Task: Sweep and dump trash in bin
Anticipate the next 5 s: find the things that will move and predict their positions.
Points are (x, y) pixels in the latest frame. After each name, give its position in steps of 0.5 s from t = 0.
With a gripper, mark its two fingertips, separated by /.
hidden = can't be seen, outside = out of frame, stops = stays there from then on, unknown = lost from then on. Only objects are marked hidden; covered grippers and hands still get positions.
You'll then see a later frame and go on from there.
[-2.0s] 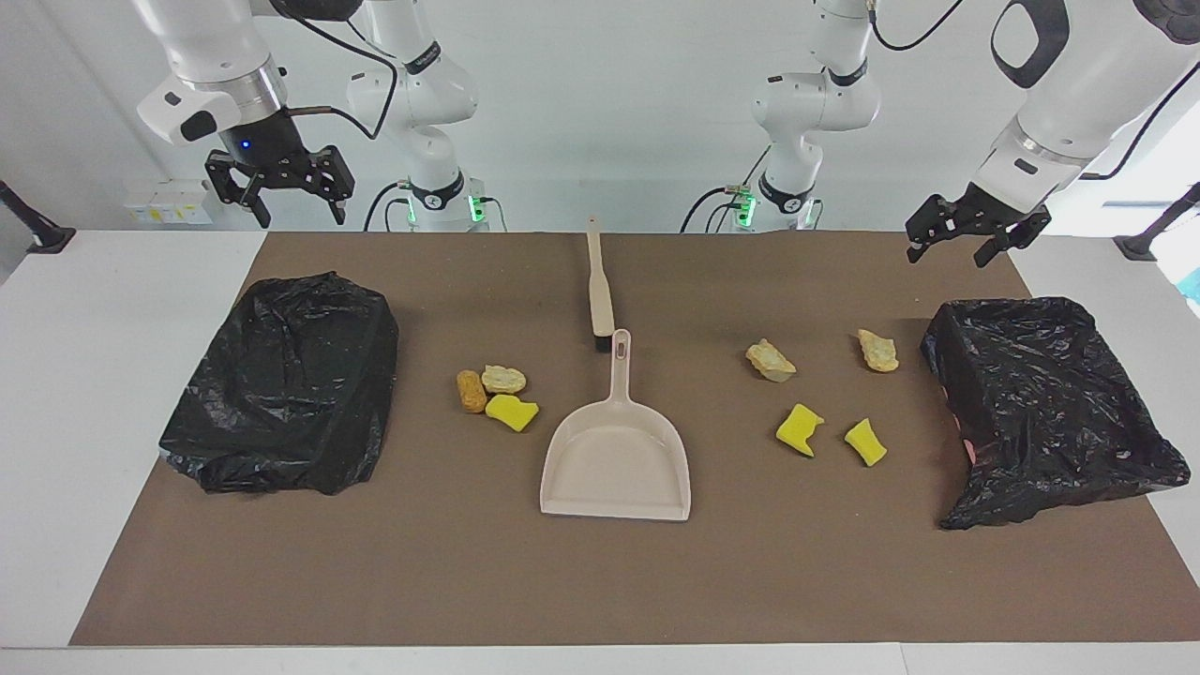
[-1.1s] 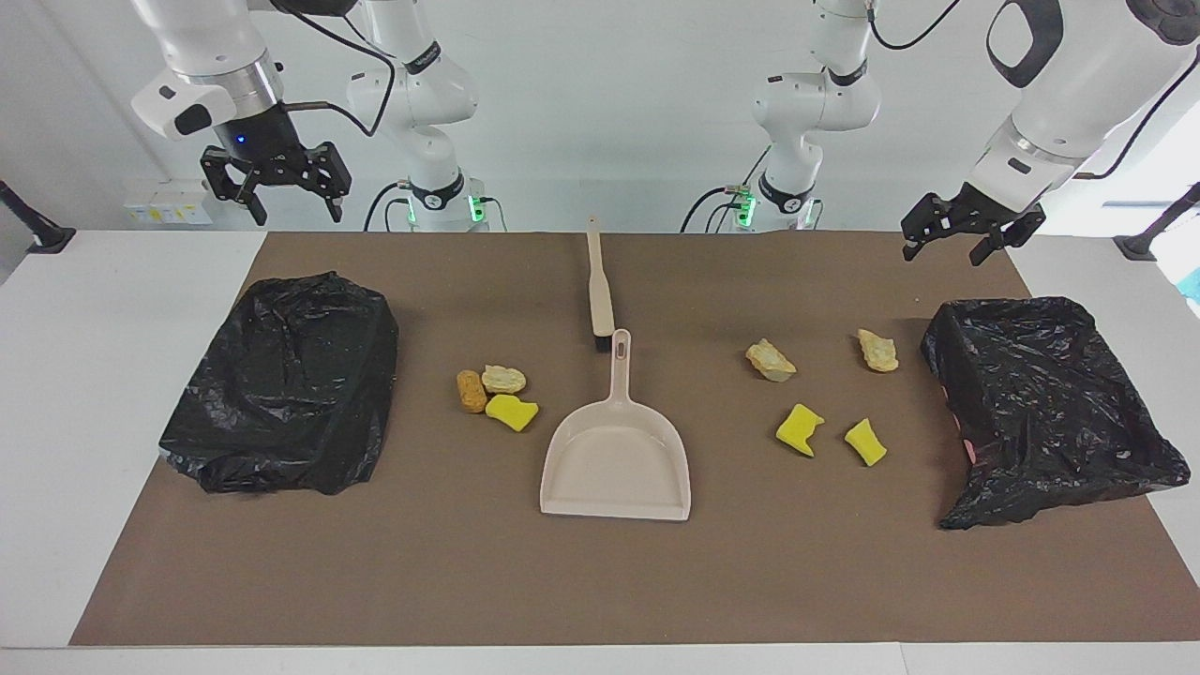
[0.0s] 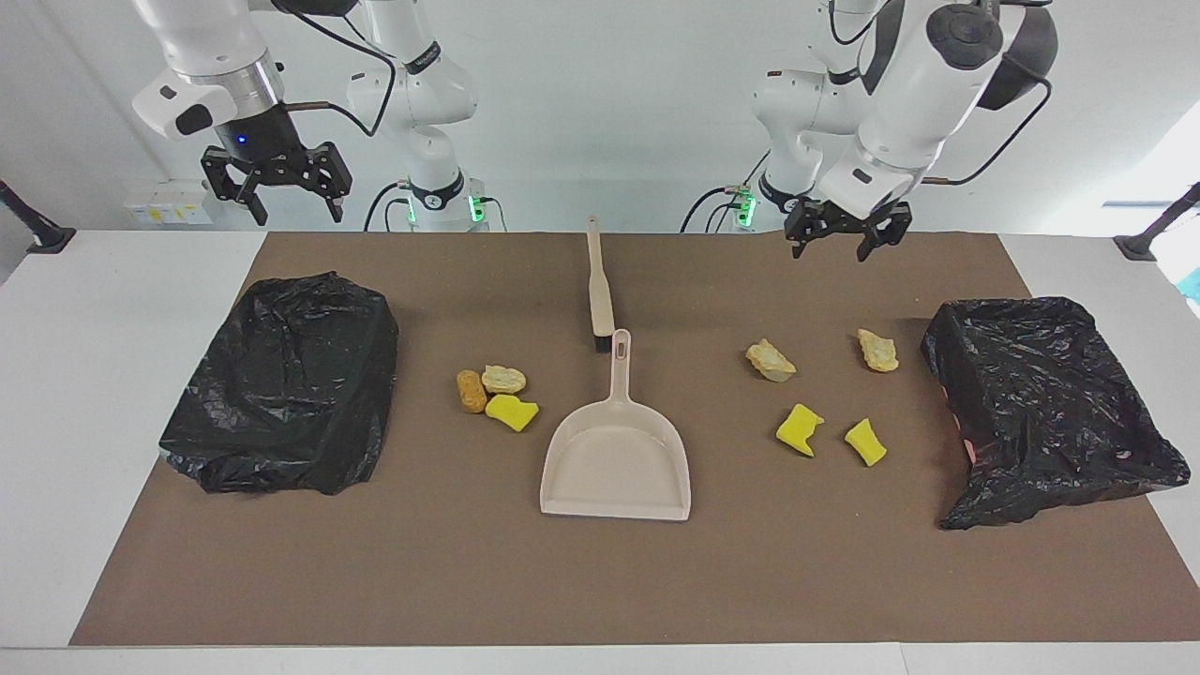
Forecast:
beige hand brush: (600, 291) (600, 291) (600, 291) (600, 291) (600, 291) (601, 291) (612, 297) (653, 303) (724, 328) (819, 340) (885, 322)
robot's left gripper: (802, 253)/(862, 256) (687, 231)/(743, 231) (620, 226)/(671, 227) (581, 246)/(627, 246) (570, 247)/(614, 248) (571, 257)/(608, 256) (591, 262)/(603, 261) (630, 263)/(643, 260) (694, 292)/(706, 286) (775, 305)/(786, 297) (851, 300)/(860, 289)
robot's right gripper: (267, 221)/(336, 219) (266, 221)/(336, 219) (267, 221)/(336, 219) (267, 221)/(337, 219) (268, 221)/(338, 219) (268, 221)/(338, 219) (275, 218)/(344, 214) (281, 217)/(350, 213) (327, 231)/(395, 227) (450, 314)/(510, 314) (544, 358)/(598, 358)

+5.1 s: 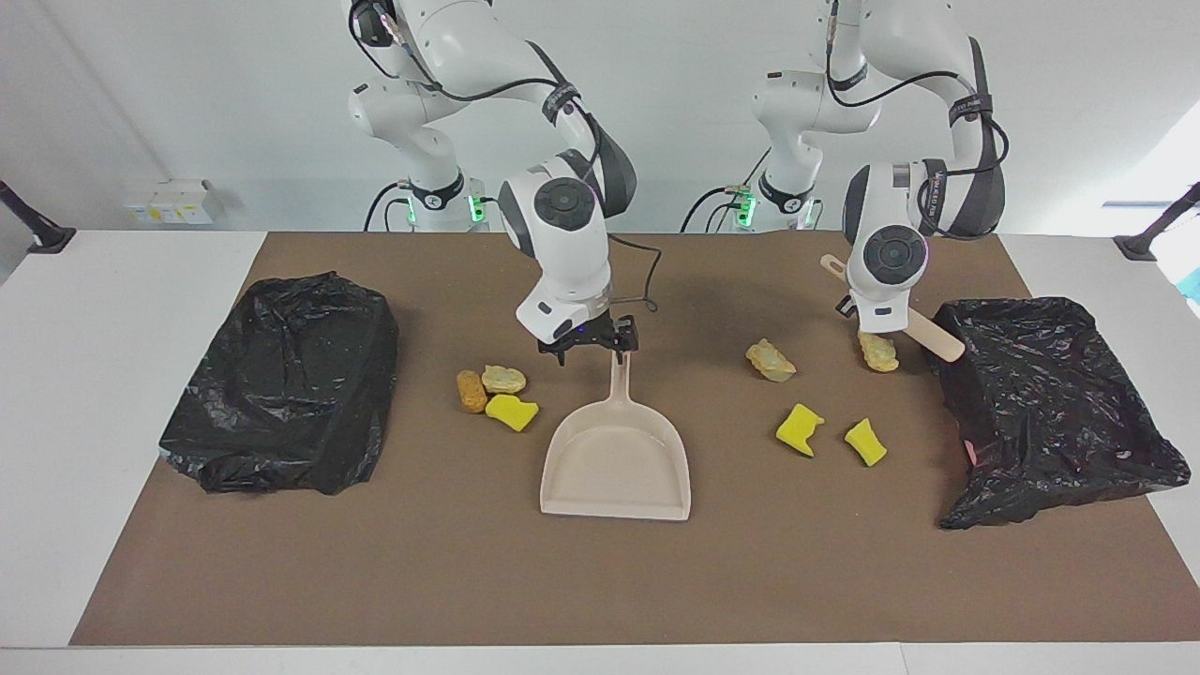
beige hand brush: (902, 315) (866, 341) (833, 361) (834, 367) (879, 378) (914, 401) (911, 422) (863, 420) (808, 405) (782, 393) (735, 368)
beige dustpan: (615, 450) (616, 449) (619, 449) (613, 440) (617, 396) (634, 346) (638, 335) (646, 338) stops
tan ridged food piece: (771, 360) (771, 360) (765, 361) (758, 363) (759, 364) (759, 364) (759, 364) (759, 363) (753, 357) (737, 343) (717, 324)
tan bread chunk: (877, 351) (855, 366) (817, 388) (797, 398) (797, 398) (797, 398) (797, 398) (793, 393) (778, 378) (756, 363) (716, 339)
notched yellow sponge piece: (799, 429) (799, 429) (796, 433) (793, 438) (793, 439) (793, 439) (793, 439) (780, 431) (747, 416) (728, 413) (693, 401)
small yellow sponge piece: (864, 443) (864, 443) (861, 445) (864, 451) (875, 456) (876, 456) (866, 452) (831, 433) (786, 403) (760, 390) (715, 367)
robot's left gripper: (859, 296)/(868, 285) (824, 313)/(834, 305) (799, 330)/(811, 325) (797, 324)/(810, 322) (861, 336)/(874, 335) (888, 351)/(902, 351) (906, 381)/(920, 382) (855, 378)/(869, 382) (802, 354)/(815, 358) (797, 351)/(811, 356) (736, 319)/(749, 323)
robot's right gripper: (565, 362)/(618, 361) (586, 367)/(635, 364) (603, 369)/(619, 368) (574, 373)/(591, 369) (549, 335)/(562, 324) (564, 305)/(571, 292) (564, 300)/(572, 288) (572, 303)/(580, 291) stops

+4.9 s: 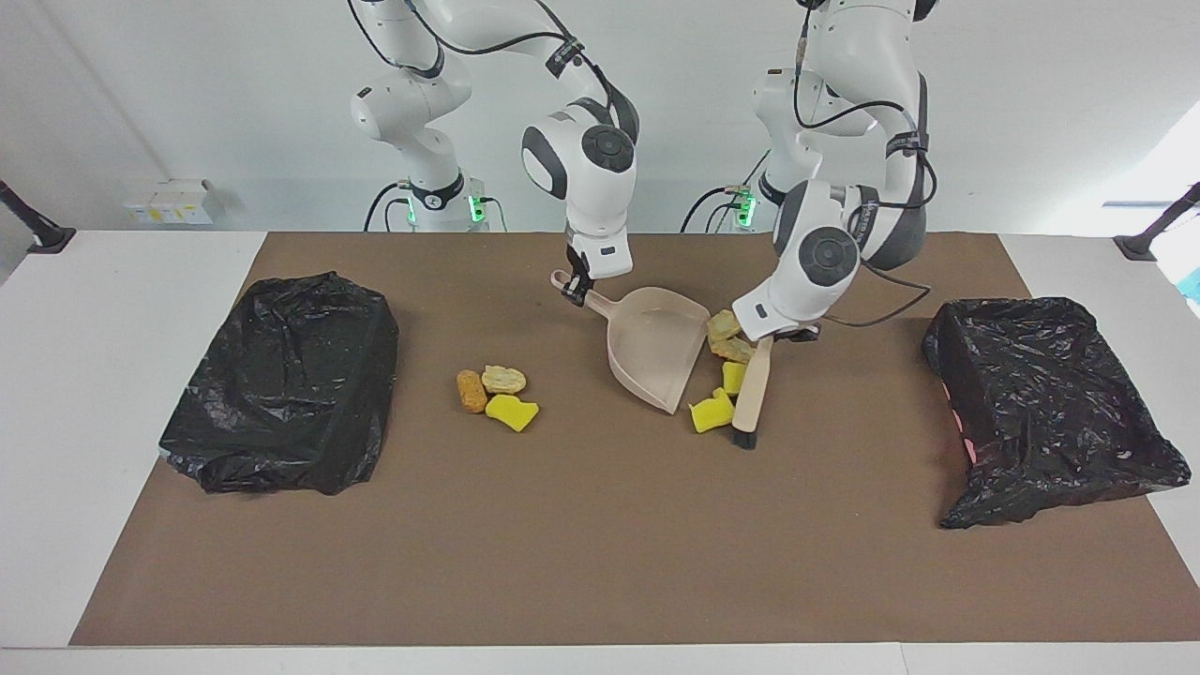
beige hand brush: (754, 381) (688, 336) (727, 343) (780, 339) (737, 326) (675, 313) (726, 328) (751, 334) (720, 322) (676, 301) (661, 293)
beige dustpan: (651, 339) (651, 339) (651, 339) (651, 339) (651, 339) (651, 339) (651, 339) (641, 334) (553, 318) (402, 309) (275, 318)
tan ridged food piece: (722, 328) (705, 315) (707, 308) (709, 309) (704, 308) (639, 306) (648, 299) (640, 291) (562, 273) (421, 264) (301, 276)
tan bread chunk: (733, 349) (675, 315) (677, 321) (677, 321) (675, 321) (637, 332) (636, 330) (624, 324) (536, 305) (387, 295) (262, 304)
notched yellow sponge piece: (711, 411) (649, 379) (668, 392) (668, 392) (668, 392) (668, 392) (668, 392) (655, 388) (553, 377) (383, 372) (252, 374)
small yellow sponge piece: (735, 377) (664, 343) (668, 347) (668, 347) (668, 347) (651, 356) (664, 356) (654, 352) (564, 337) (406, 329) (279, 335)
robot's left gripper: (759, 332)/(772, 337) (699, 292)/(711, 297) (732, 297)/(745, 301) (774, 296)/(788, 298) (741, 284)/(754, 286) (666, 273)/(678, 275) (711, 291)/(723, 292) (744, 297)/(757, 297) (708, 287)/(721, 286) (651, 261)/(663, 259) (644, 270)/(675, 267)
robot's right gripper: (579, 304)/(586, 293) (579, 304)/(586, 293) (579, 304)/(586, 293) (579, 304)/(586, 293) (578, 305)/(586, 293) (577, 306)/(585, 294) (578, 306)/(585, 294) (571, 298)/(579, 287) (486, 267)/(498, 256) (316, 256)/(333, 244) (183, 252)/(203, 242)

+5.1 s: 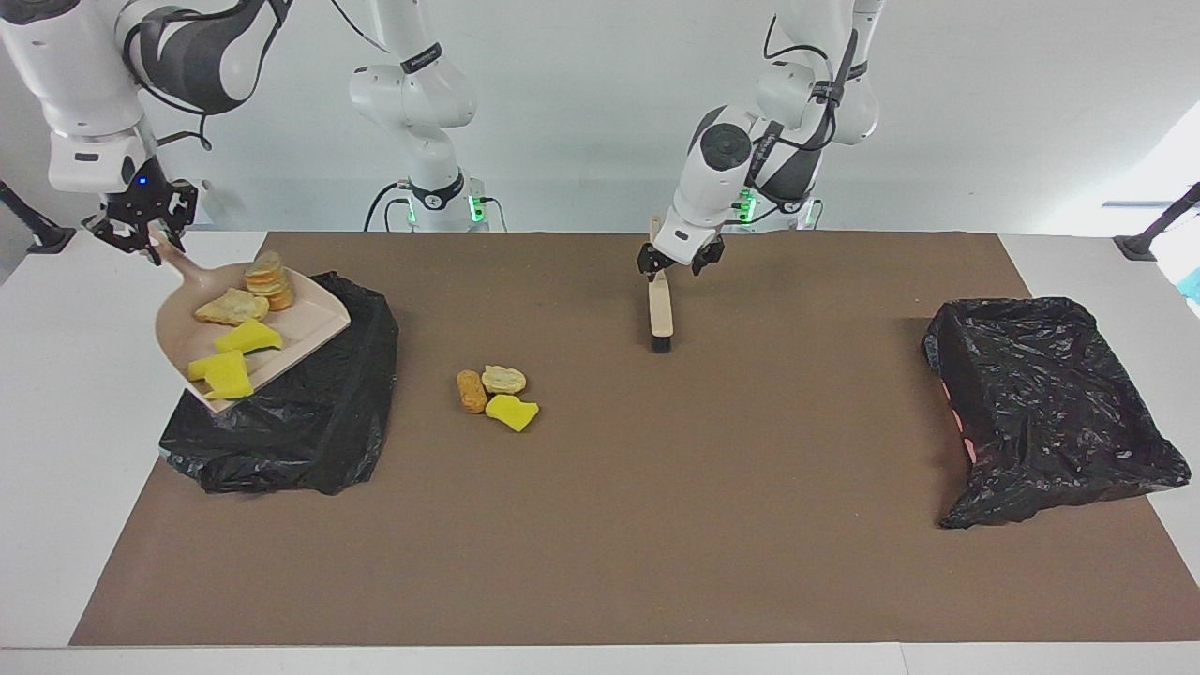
beige dustpan: (244, 323) (233, 331) (240, 330) (248, 305) (285, 283) (439, 337) (571, 399) (658, 447) (682, 461) stops
tan ridged food piece: (270, 281) (282, 294) (337, 308) (341, 318) stops
tan bread chunk: (231, 308) (256, 321) (317, 332) (309, 335) stops
notched yellow sponge piece: (221, 375) (253, 381) (298, 383) (295, 393) (291, 411) stops
small yellow sponge piece: (247, 337) (272, 350) (324, 362) stops
robot's left gripper: (652, 280)/(692, 274) (733, 318)/(778, 311) (827, 326)/(876, 326) (887, 305)/(943, 306) (923, 272)/(985, 273) (926, 264)/(990, 265) (929, 262)/(993, 263) (930, 262)/(995, 262) (931, 262)/(995, 262) (928, 262)/(993, 263) (892, 272)/(957, 276)
robot's right gripper: (156, 262)/(176, 252) (132, 277)/(148, 264) (135, 282)/(147, 267) (102, 243)/(115, 228) (185, 208)/(201, 195) (366, 252)/(386, 244) (544, 310)/(563, 307) (645, 364)/(663, 363) (664, 379)/(681, 378) (658, 379)/(692, 375) (617, 282)/(673, 276)

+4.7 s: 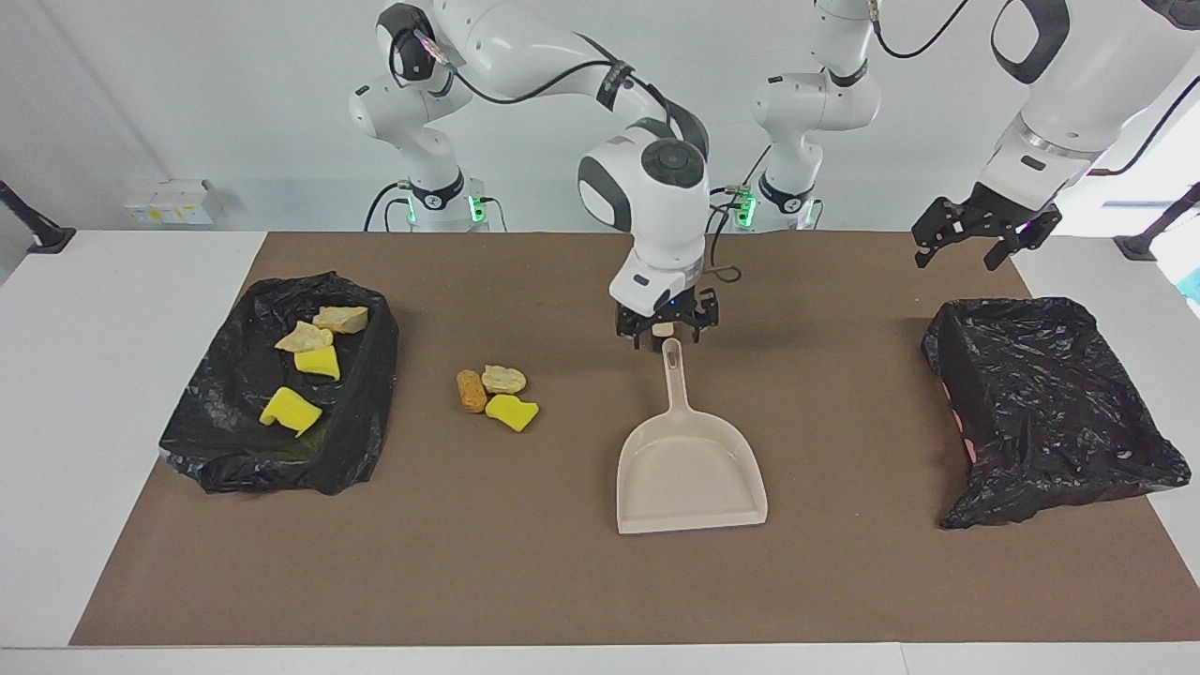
beige hand brush: (660, 292) (660, 292) (660, 292) (660, 292) (660, 292) (660, 292) (650, 287) (614, 271) (534, 273) (458, 320) (444, 366)
beige dustpan: (690, 461) (690, 461) (690, 461) (690, 461) (690, 461) (690, 461) (687, 465) (691, 474) (696, 470) (686, 447) (677, 420)
robot's left gripper: (924, 262)/(989, 263) (845, 287)/(910, 295) (735, 346)/(794, 351) (674, 380)/(729, 384) (653, 374)/(706, 378) (650, 374)/(701, 376) (663, 380)/(686, 381) (690, 391)/(708, 393) (732, 385)/(750, 394) (756, 384)/(769, 397) (759, 379)/(767, 394)
robot's right gripper: (639, 345)/(692, 340) (619, 246)/(672, 238) (632, 242)/(676, 231) (638, 254)/(681, 244) (638, 258)/(678, 249) (652, 259)/(663, 256) (640, 252)/(652, 249) (592, 220)/(605, 219) (534, 214)/(549, 214) (430, 275)/(445, 275) (441, 318)/(455, 318)

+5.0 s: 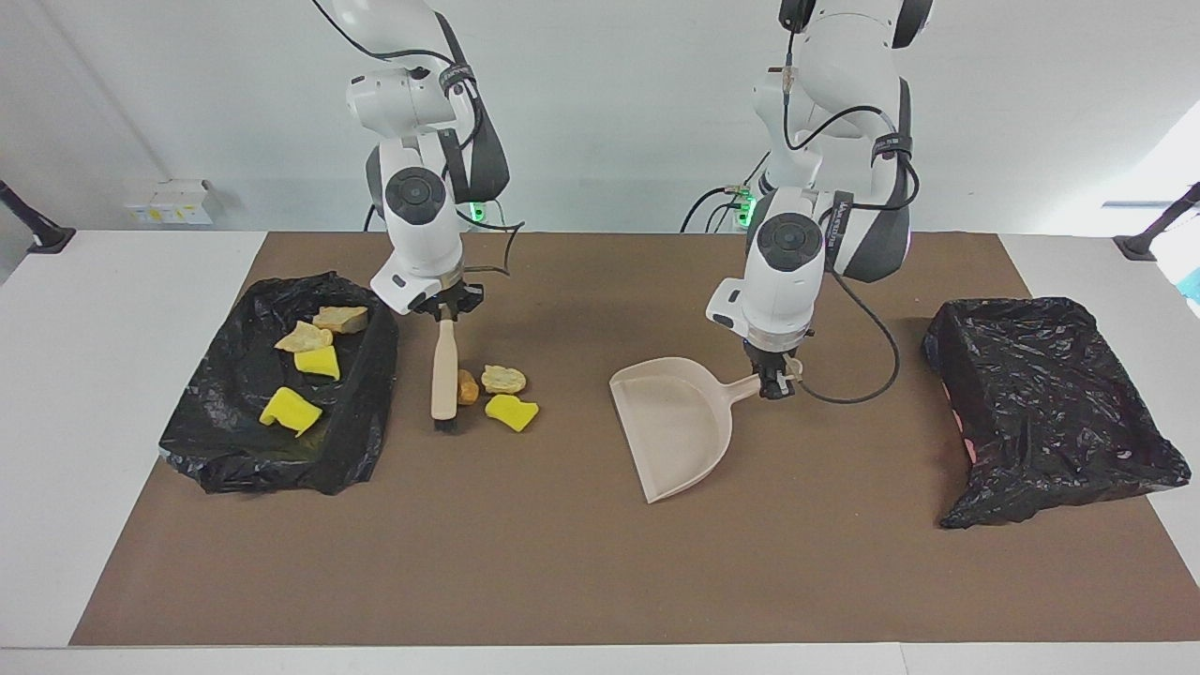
beige hand brush: (444, 366) (448, 369) (519, 358) (587, 352) (526, 375) (532, 384) (575, 373) (564, 323) (551, 264) (590, 258) (609, 272)
beige dustpan: (677, 420) (651, 392) (641, 388) (641, 388) (641, 388) (641, 390) (642, 393) (663, 403) (716, 413) (811, 407) (912, 391)
orange-brown nugget: (465, 386) (471, 386) (538, 384) (607, 388) (606, 388) (608, 389) (634, 380) (672, 383) (725, 392) (819, 387) (918, 372)
pale oval food piece: (503, 379) (503, 379) (551, 362) (611, 347) (606, 359) (605, 365) (614, 365) (639, 371) (690, 379) (782, 370) (879, 354)
yellow sponge wedge: (512, 411) (512, 411) (549, 422) (576, 431) (577, 429) (585, 423) (614, 416) (652, 422) (707, 432) (806, 428) (911, 414)
robot's left gripper: (759, 379)/(767, 394) (732, 363)/(736, 377) (719, 353)/(724, 367) (717, 353)/(723, 367) (715, 354)/(722, 367) (715, 352)/(723, 365) (716, 350)/(724, 362) (726, 356)/(734, 369) (792, 372)/(802, 387) (898, 370)/(909, 386) (1005, 357)/(1018, 374)
robot's right gripper: (441, 318)/(455, 318) (447, 323)/(461, 323) (515, 317)/(529, 316) (582, 308)/(595, 306) (545, 311)/(559, 310) (507, 349)/(520, 347) (566, 320)/(579, 317) (561, 293)/(575, 292) (531, 195)/(546, 195) (586, 220)/(599, 219) (605, 235)/(618, 234)

